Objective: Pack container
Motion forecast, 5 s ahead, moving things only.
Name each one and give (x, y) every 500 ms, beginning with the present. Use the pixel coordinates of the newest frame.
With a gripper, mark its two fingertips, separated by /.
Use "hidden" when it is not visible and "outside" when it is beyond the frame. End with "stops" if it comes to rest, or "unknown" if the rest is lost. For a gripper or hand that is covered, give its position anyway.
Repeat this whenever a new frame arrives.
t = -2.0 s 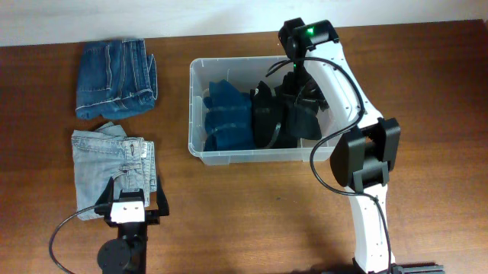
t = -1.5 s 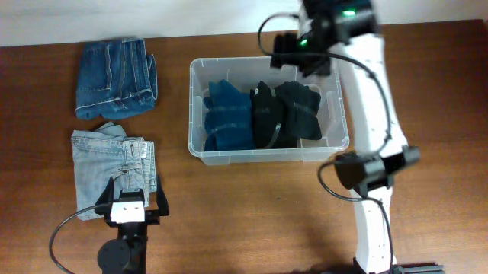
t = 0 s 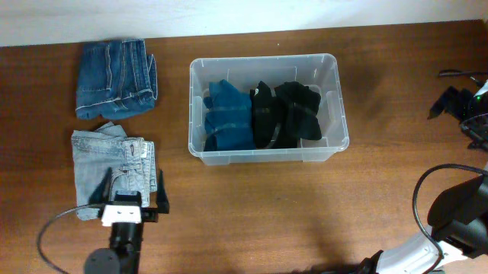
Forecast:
light blue folded jeans: (113, 171) (113, 171) (113, 171) (113, 171) (114, 171) (116, 169) (119, 166) (99, 76) (234, 50) (294, 79) (310, 101)
robot's left gripper: (112, 169)/(159, 171) (44, 108)/(95, 106) (55, 168)/(91, 155) (69, 184)/(97, 167) (87, 180)/(110, 164) (102, 178)/(108, 173) (101, 165)/(102, 164) (86, 70)/(89, 68) (229, 39)/(233, 38) (299, 75)/(303, 74) (312, 86)/(316, 85)

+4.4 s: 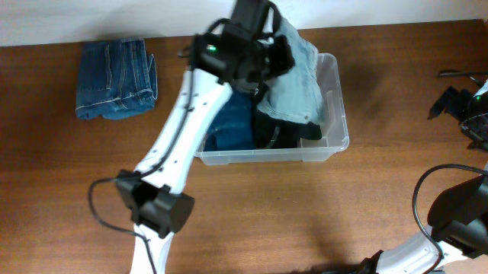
light blue folded jeans: (290, 75) (311, 99) (303, 109) (294, 111) (292, 111) (291, 112) (290, 112) (289, 109) stops
robot's left gripper: (287, 64)/(292, 62) (313, 87)/(318, 86) (298, 96)/(327, 90) (241, 101)/(277, 98) (235, 97)/(235, 97) (265, 89)/(265, 89) (266, 118)/(266, 118) (276, 93)/(276, 93) (297, 98)/(297, 98) (294, 108)/(294, 108) (295, 123)/(295, 123)

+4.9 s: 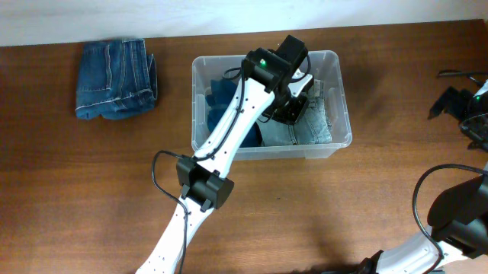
robot's left gripper: (295, 123)/(295, 123) (308, 130)/(308, 130) (299, 132)/(299, 132) (301, 81)/(301, 81) (295, 89)/(296, 89) (292, 91)/(296, 93) (183, 20)/(226, 33) (65, 25)/(65, 25) (91, 78)/(91, 78) (107, 102)/(107, 102) (101, 91)/(121, 81)

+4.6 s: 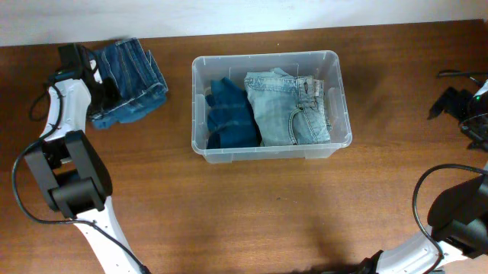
dark blue folded jeans: (124, 82) (124, 82) (125, 82) (126, 82) (123, 76) (120, 69) (159, 66) (225, 68) (250, 75) (248, 85) (252, 85)
robot's left gripper: (113, 103)/(113, 103) (80, 82)/(105, 68) (80, 106)/(97, 91) (95, 112)/(109, 97) (102, 104)/(115, 89) (110, 94)/(111, 93) (102, 24)/(103, 23) (201, 48)/(203, 46) (240, 74)/(243, 72) (232, 82)/(240, 79) (245, 71)/(249, 67)

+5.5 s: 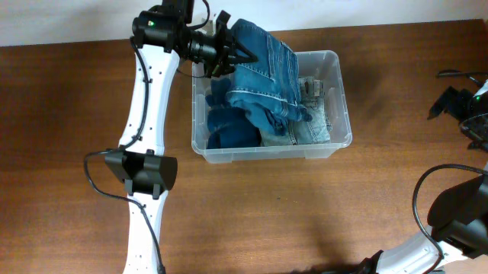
dark blue folded jeans: (265, 78) (280, 76) (262, 88) (254, 97) (246, 103) stops
robot's left gripper: (255, 62)/(258, 58) (267, 63)/(270, 59) (247, 76)/(251, 72) (217, 86)/(238, 70) (205, 47)/(206, 47) (252, 94)/(252, 94) (258, 70)/(259, 70) (275, 81)/(276, 81) (273, 91)/(275, 91) (276, 120)/(280, 120) (282, 105)/(285, 105)

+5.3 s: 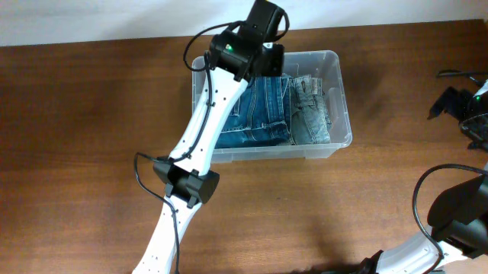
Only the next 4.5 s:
robot's left gripper: (267, 63)/(270, 64) (266, 75)/(270, 76) (226, 54)/(269, 58) (211, 58)/(257, 62) (226, 75)/(261, 96) (162, 109)/(202, 125) (131, 156)/(176, 166) (114, 168)/(161, 172) (120, 176)/(163, 179) (120, 176)/(163, 179)

